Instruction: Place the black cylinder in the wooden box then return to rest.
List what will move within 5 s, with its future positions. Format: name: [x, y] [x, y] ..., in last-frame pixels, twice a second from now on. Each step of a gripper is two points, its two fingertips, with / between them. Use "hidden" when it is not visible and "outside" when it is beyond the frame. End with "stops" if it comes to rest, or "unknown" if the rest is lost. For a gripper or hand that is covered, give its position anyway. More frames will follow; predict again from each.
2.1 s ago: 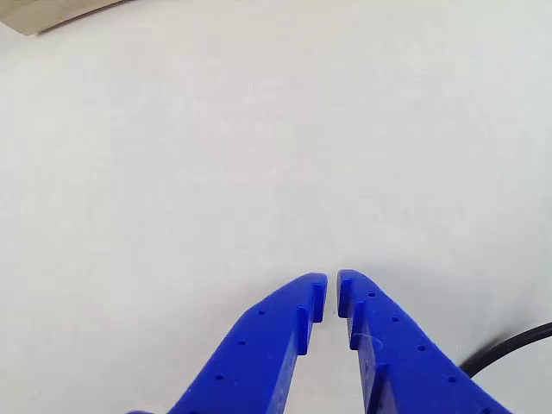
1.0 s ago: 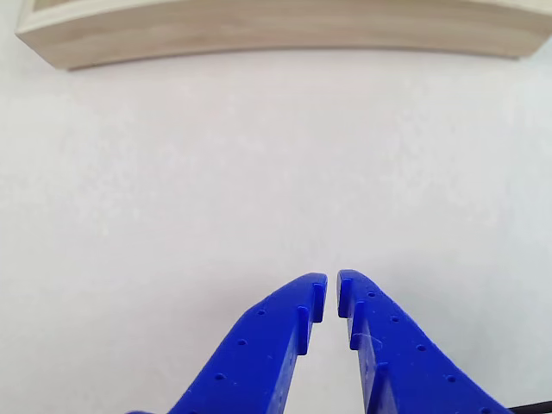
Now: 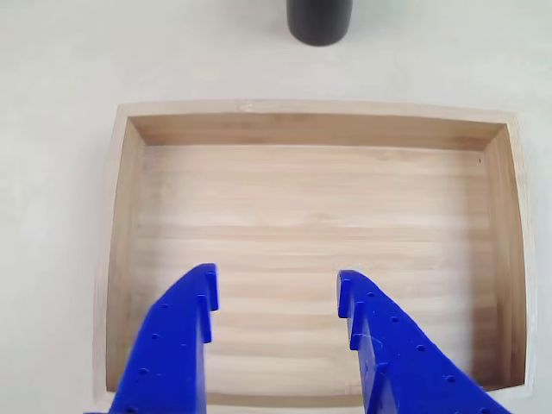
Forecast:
black cylinder: [320, 3] [327, 88] [327, 160] [299, 184] [269, 208] [250, 228] [240, 243] [230, 260] [230, 287] [242, 305] [267, 314]
blue gripper: [211, 267]/[342, 273] [184, 267]/[342, 273] [161, 267]/[342, 273] [160, 267]/[342, 273] [149, 268]/[342, 273] [143, 268]/[342, 273] [143, 268]/[342, 273] [143, 268]/[342, 273] [145, 268]/[342, 273] [157, 267]/[343, 273] [185, 267]/[346, 273]

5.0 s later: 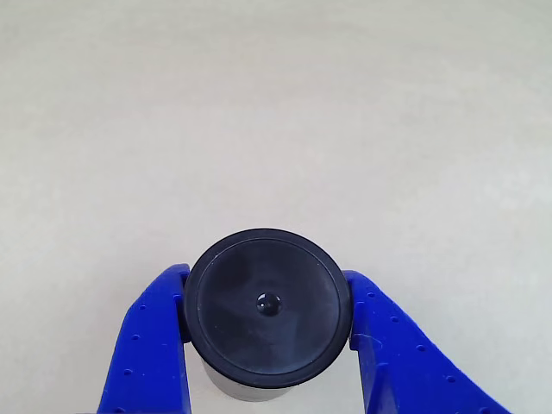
black cylinder: [267, 314] [265, 317] [264, 318] [264, 319] [264, 320] [264, 320] [264, 320] [264, 320] [264, 320] [264, 320] [263, 325]

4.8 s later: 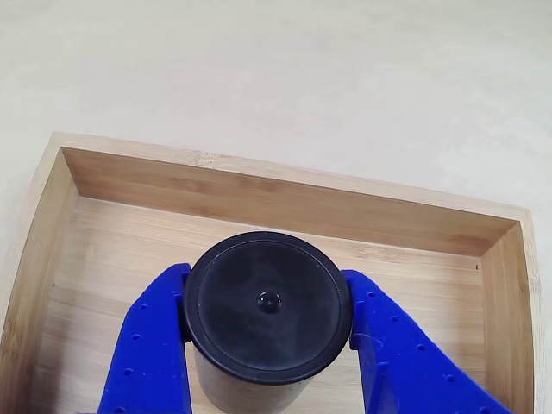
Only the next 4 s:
black cylinder: [264, 320] [262, 333] [260, 346] [269, 319] [302, 213] [285, 61] hidden hidden hidden
blue gripper: [185, 267]/[346, 273] [178, 267]/[345, 273] [171, 267]/[343, 273] [211, 267]/[342, 273] [302, 275]/[342, 273] [322, 276]/[342, 273] stops

